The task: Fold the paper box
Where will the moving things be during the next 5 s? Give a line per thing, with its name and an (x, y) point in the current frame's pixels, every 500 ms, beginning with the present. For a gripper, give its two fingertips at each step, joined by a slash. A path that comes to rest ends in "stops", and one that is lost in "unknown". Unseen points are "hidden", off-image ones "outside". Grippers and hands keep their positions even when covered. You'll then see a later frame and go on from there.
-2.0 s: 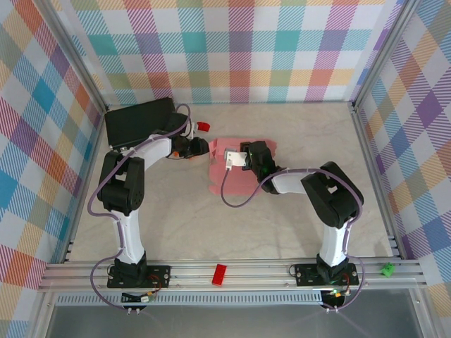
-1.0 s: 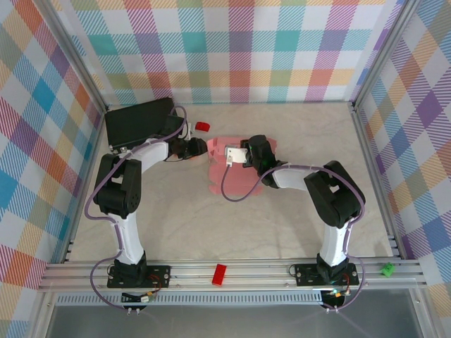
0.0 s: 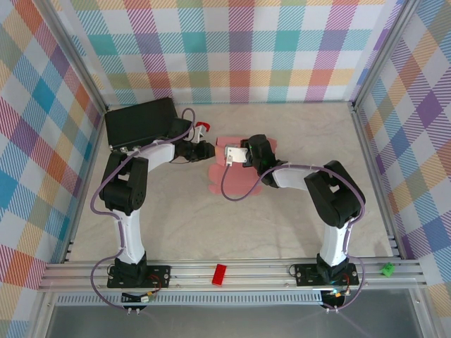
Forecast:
robot's right gripper: (242, 144)/(242, 144) (242, 144)/(242, 144) (242, 144)/(242, 144) (242, 144)/(242, 144) (242, 145)/(242, 144) (242, 145)/(242, 145) (241, 146)/(241, 146) (241, 146)/(241, 145) (240, 147)/(240, 146) (239, 148)/(239, 147) (236, 151)/(238, 141)

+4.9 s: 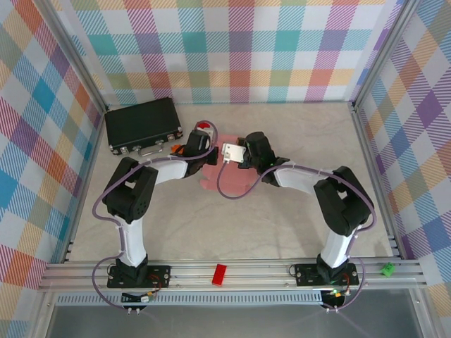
pink paper box: (232, 165) (228, 169) (225, 173) (224, 174) (222, 174) (221, 174) (222, 174) stops
robot's left gripper: (214, 151)/(214, 151) (208, 157)/(208, 157) (206, 161)/(206, 161) (206, 161)/(206, 161) (206, 161)/(206, 161) (206, 161)/(206, 161) (206, 161)/(206, 161) (206, 161)/(206, 161) (204, 165)/(204, 165) stops
robot's right gripper: (236, 151)/(238, 143) (236, 148)/(242, 134) (271, 141)/(282, 131) (267, 153)/(274, 146) (256, 163)/(261, 156) (249, 165)/(252, 159) (244, 169)/(247, 163) (240, 164)/(245, 158) (239, 161)/(244, 156) (238, 158)/(242, 155) (236, 157)/(240, 154)

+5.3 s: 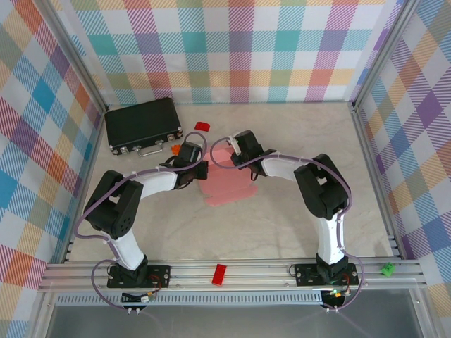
pink paper box: (225, 174) (228, 173) (230, 172) (228, 173) (225, 174) (225, 174) (225, 174) (225, 173) (226, 171) (228, 161) (234, 163)
robot's left gripper: (203, 168)/(203, 168) (205, 169)/(205, 169) (205, 168)/(205, 168) (204, 167)/(205, 167) (204, 166)/(205, 166) (204, 166)/(205, 166) (205, 166)/(205, 166) (204, 166)/(204, 166) (199, 170)/(199, 170) (204, 171)/(204, 171) (212, 177)/(212, 177)
robot's right gripper: (237, 155)/(240, 153) (237, 151)/(239, 150) (236, 148)/(237, 148) (238, 152)/(240, 151) (237, 159)/(244, 155) (236, 164)/(248, 156) (238, 176)/(253, 165) (253, 177)/(270, 172) (260, 189)/(276, 189) (256, 185)/(269, 189) (250, 177)/(260, 181)

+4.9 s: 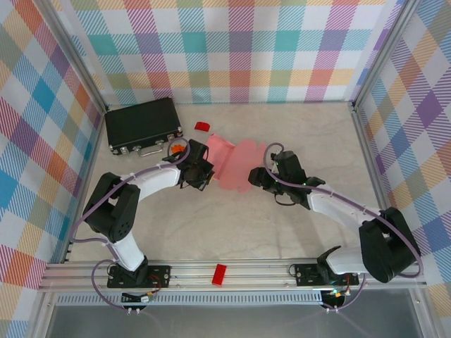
pink paper box: (234, 163) (237, 164) (240, 165) (242, 161) (241, 163) (239, 167) stops
robot's left gripper: (212, 177)/(212, 177) (214, 179)/(214, 179) (210, 185)/(220, 166) (197, 174)/(211, 155) (200, 171)/(220, 164) (210, 173)/(226, 167) (213, 182)/(226, 176) (210, 180)/(227, 173) (198, 146)/(208, 144) (208, 152)/(209, 152) (211, 163)/(211, 163)
robot's right gripper: (250, 177)/(261, 181) (252, 174)/(252, 174) (258, 175)/(259, 175) (263, 166)/(264, 166) (264, 165)/(265, 165) (260, 163)/(261, 163) (256, 158)/(258, 158) (254, 153)/(266, 149) (269, 153)/(284, 150) (264, 197)/(277, 196) (257, 185)/(268, 185)

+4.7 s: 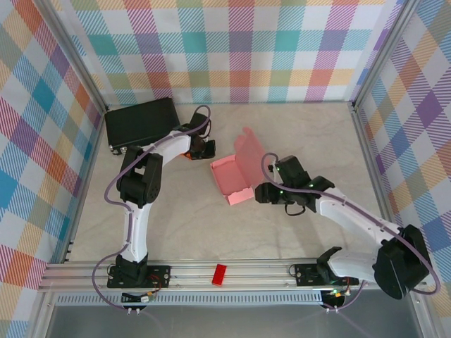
robot's left gripper: (210, 156)/(211, 156) (209, 170)/(210, 170) (210, 192)/(212, 192) (207, 192)/(208, 192) (207, 191)/(209, 190) (208, 192)/(209, 191) (208, 192)/(210, 192) (210, 192)/(211, 192) (212, 192)/(212, 191) (213, 195)/(214, 195) (216, 197)/(216, 196)
robot's right gripper: (258, 195)/(270, 195) (257, 174)/(268, 175) (245, 160)/(256, 157) (250, 157)/(266, 154) (269, 178)/(284, 180) (264, 188)/(272, 193) (262, 188)/(269, 192) (259, 187)/(263, 191) (255, 190)/(259, 193) (251, 191)/(257, 193) (254, 195)/(259, 195)

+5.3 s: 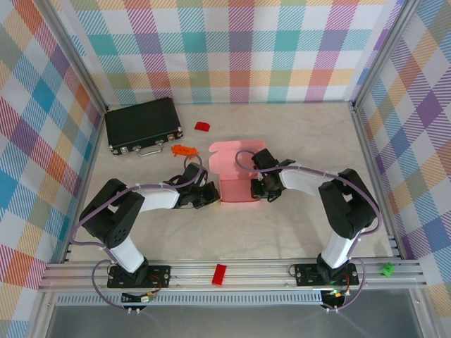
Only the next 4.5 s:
robot's right gripper: (255, 195)/(260, 195) (255, 195)/(261, 195) (255, 193)/(261, 193) (259, 193)/(261, 193) (260, 191)/(261, 191) (262, 190)/(263, 190) (261, 191)/(266, 191) (259, 190)/(268, 189) (257, 187)/(268, 187) (263, 189)/(268, 189)

